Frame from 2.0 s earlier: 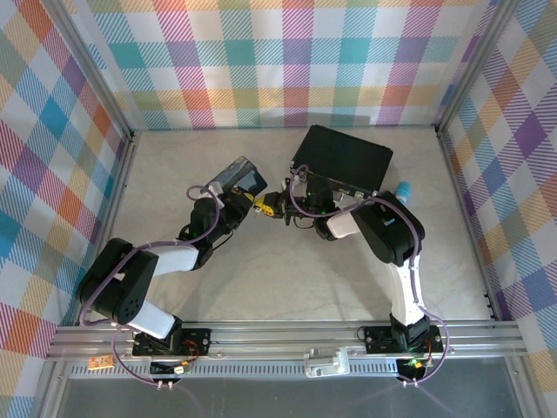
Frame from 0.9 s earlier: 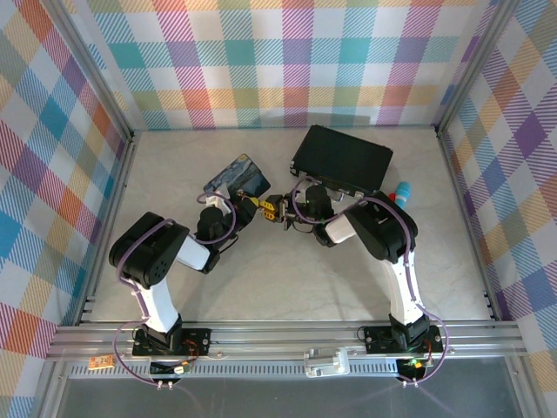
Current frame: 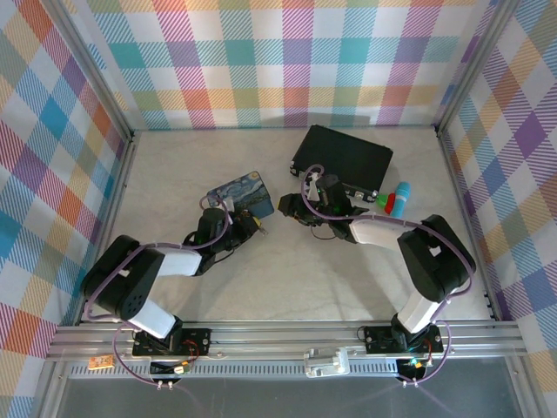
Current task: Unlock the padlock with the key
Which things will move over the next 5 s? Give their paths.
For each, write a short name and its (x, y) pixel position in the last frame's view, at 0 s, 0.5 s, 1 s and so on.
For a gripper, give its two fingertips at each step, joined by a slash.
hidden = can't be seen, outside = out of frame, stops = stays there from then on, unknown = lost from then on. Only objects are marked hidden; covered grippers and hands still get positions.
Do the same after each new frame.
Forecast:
blue Starry Night tin box: (241, 199) (241, 202) (238, 204) (238, 199) (239, 195) (239, 194) (238, 194) (238, 192) (237, 190) stops
small dark padlock: (256, 222) (253, 227) (252, 231) (246, 226) (243, 221) hidden hidden hidden hidden hidden hidden
robot's left gripper: (257, 224)/(258, 223) (255, 230)/(257, 229) (236, 232)/(252, 225) (216, 225)/(234, 215) (207, 215)/(227, 204) (181, 223)/(195, 204) (185, 220)/(197, 202) (187, 210)/(198, 195) (194, 221)/(207, 207) (194, 224)/(206, 209) (200, 230)/(210, 216)
robot's right gripper: (278, 205)/(286, 210) (288, 219)/(299, 220) (286, 222)/(298, 221) (271, 227)/(283, 223) (257, 234)/(273, 225) (235, 239)/(249, 224) (243, 230)/(249, 222) (249, 228)/(249, 228) (243, 234)/(253, 221) (241, 226)/(251, 215) (244, 218)/(246, 216)

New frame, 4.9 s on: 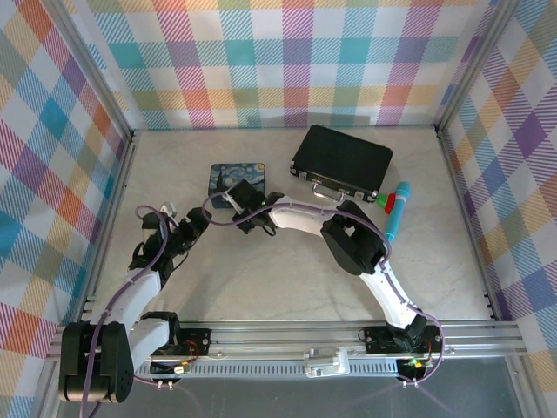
small dark padlock: hidden hidden (241, 223) (242, 224) (243, 223) (243, 223) (241, 222) (237, 220) (232, 217) (228, 216) (224, 215)
silver keys on a ring: hidden hidden (249, 233) (252, 233) (252, 233) (254, 232) (253, 231) (249, 229) (244, 224) (238, 224) (233, 224)
robot's left gripper: (198, 228)/(208, 213) (218, 229)/(223, 221) (230, 222)/(234, 216) (235, 217)/(238, 213) (238, 212)/(238, 212) (239, 212)/(239, 212) (236, 212)/(236, 212) (231, 211)/(231, 211) (220, 210)/(220, 210) (210, 210)/(210, 210) (212, 201)/(212, 201)
robot's right gripper: (244, 217)/(246, 216) (244, 221)/(245, 220) (242, 229)/(244, 228) (242, 228)/(243, 228) (241, 226)/(242, 226) (249, 205)/(263, 204) (252, 185)/(269, 186) (255, 189)/(262, 191) (255, 191)/(260, 192) (256, 190)/(261, 192) (261, 181)/(277, 185)

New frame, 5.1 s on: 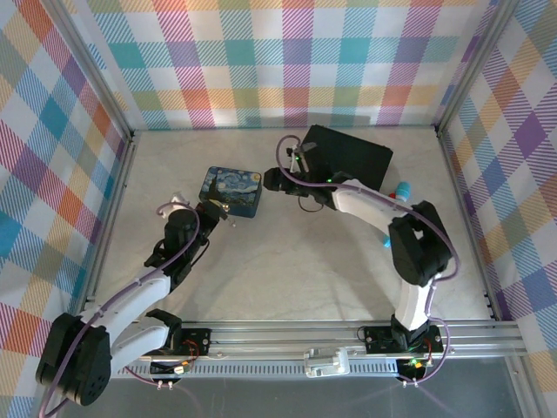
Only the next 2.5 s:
small dark padlock: (223, 215) (247, 227) (272, 239) (292, 248) stops
silver keys on a ring: (232, 224) (253, 237) (274, 250) (291, 260) stops
robot's left gripper: (215, 204)/(215, 204) (278, 230)/(278, 230) (287, 237)/(301, 233) (219, 195)/(249, 189) (162, 219)/(193, 211) (168, 217)/(197, 211)
robot's right gripper: (266, 181)/(282, 183) (304, 204)/(322, 205) (325, 211)/(343, 212) (354, 204)/(379, 201) (366, 204)/(394, 203) (368, 201)/(396, 200)

